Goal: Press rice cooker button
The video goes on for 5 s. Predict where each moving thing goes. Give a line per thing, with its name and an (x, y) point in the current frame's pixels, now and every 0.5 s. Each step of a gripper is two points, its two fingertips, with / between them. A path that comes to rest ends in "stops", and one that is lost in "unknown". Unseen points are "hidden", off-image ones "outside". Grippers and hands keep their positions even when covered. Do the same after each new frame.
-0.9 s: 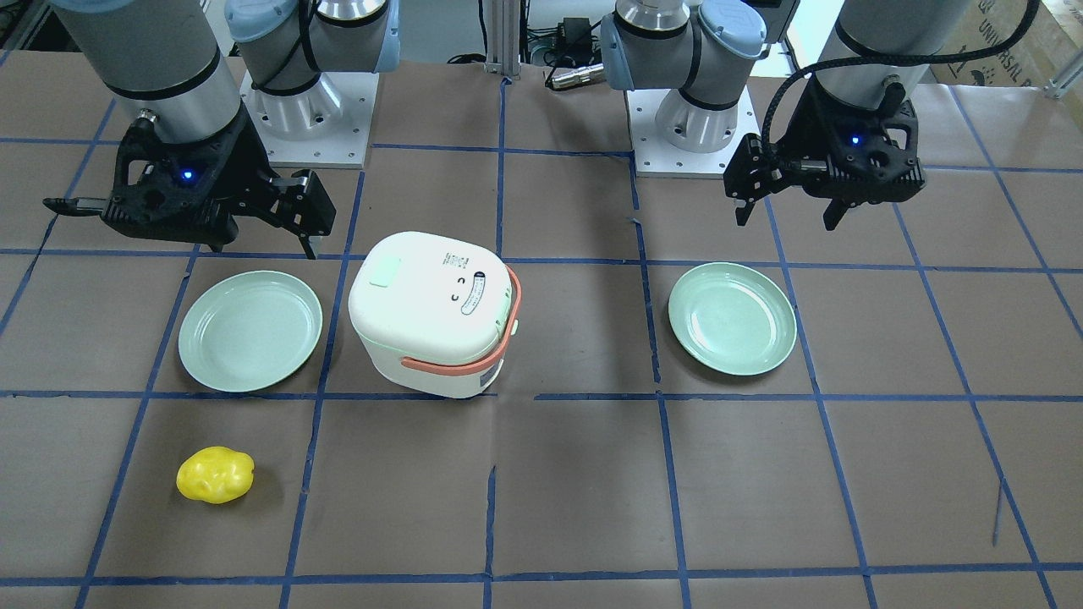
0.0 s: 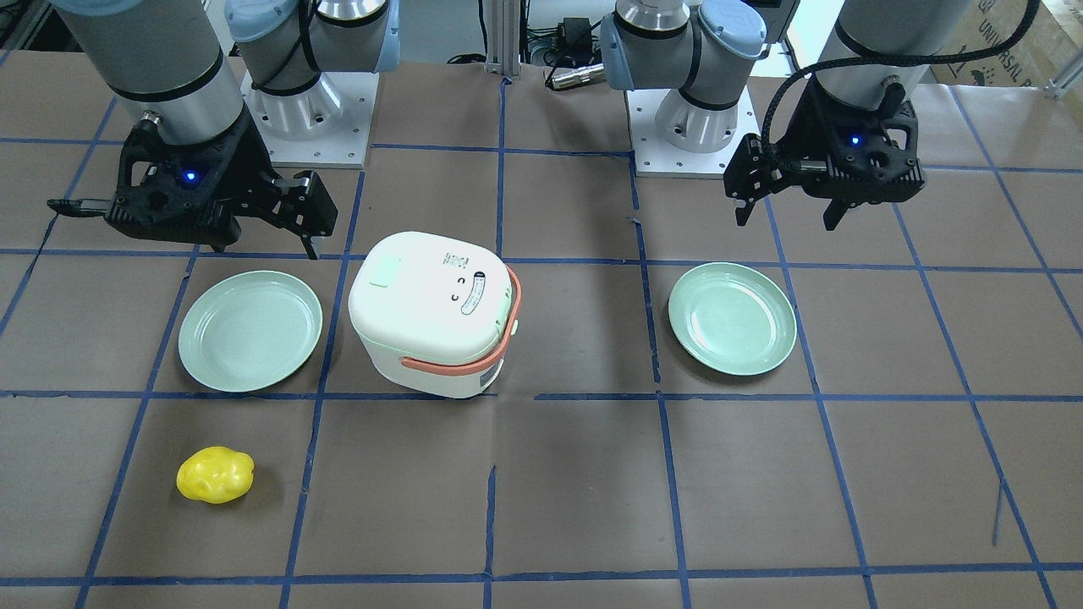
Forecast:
robot's right gripper: (318, 250)/(232, 245) (319, 251)/(233, 246) (332, 247)/(246, 243) (376, 236)/(298, 234) (387, 235)/(353, 235) (380, 241)/(379, 241) (384, 258)/(384, 258) (387, 273)/(387, 273) stops

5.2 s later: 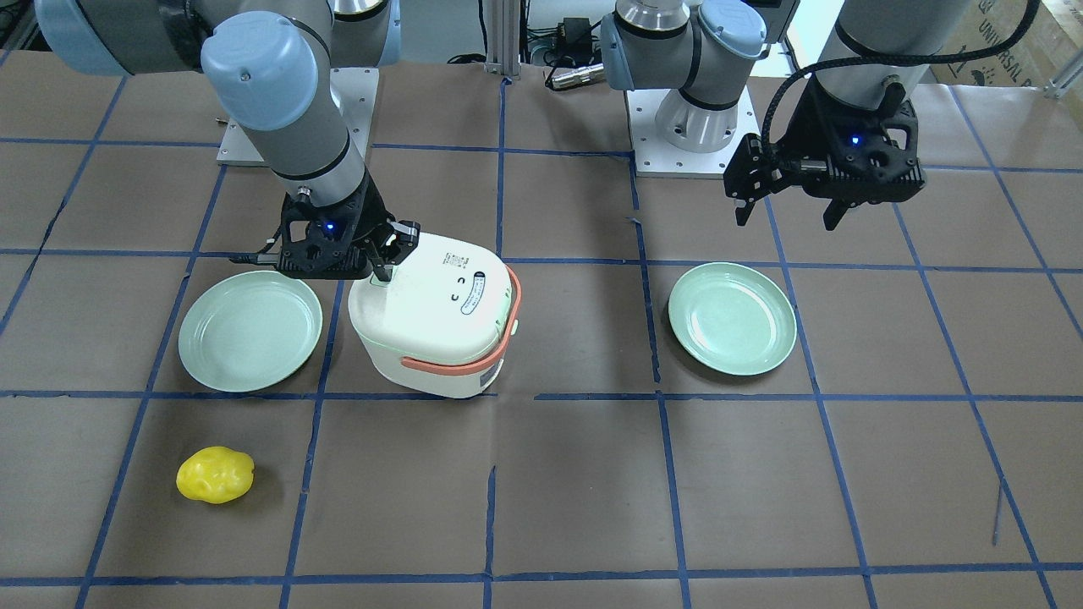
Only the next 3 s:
white rice cooker lid: (430, 296) (430, 296) (430, 289) (432, 279) (458, 272) (483, 265) (487, 264)
robot's right gripper: (387, 271)/(387, 271) (387, 272)/(387, 272) (385, 270)/(385, 270) (381, 264)/(356, 264) (352, 253)/(292, 251) (323, 257)/(259, 256) (325, 255)/(258, 253)

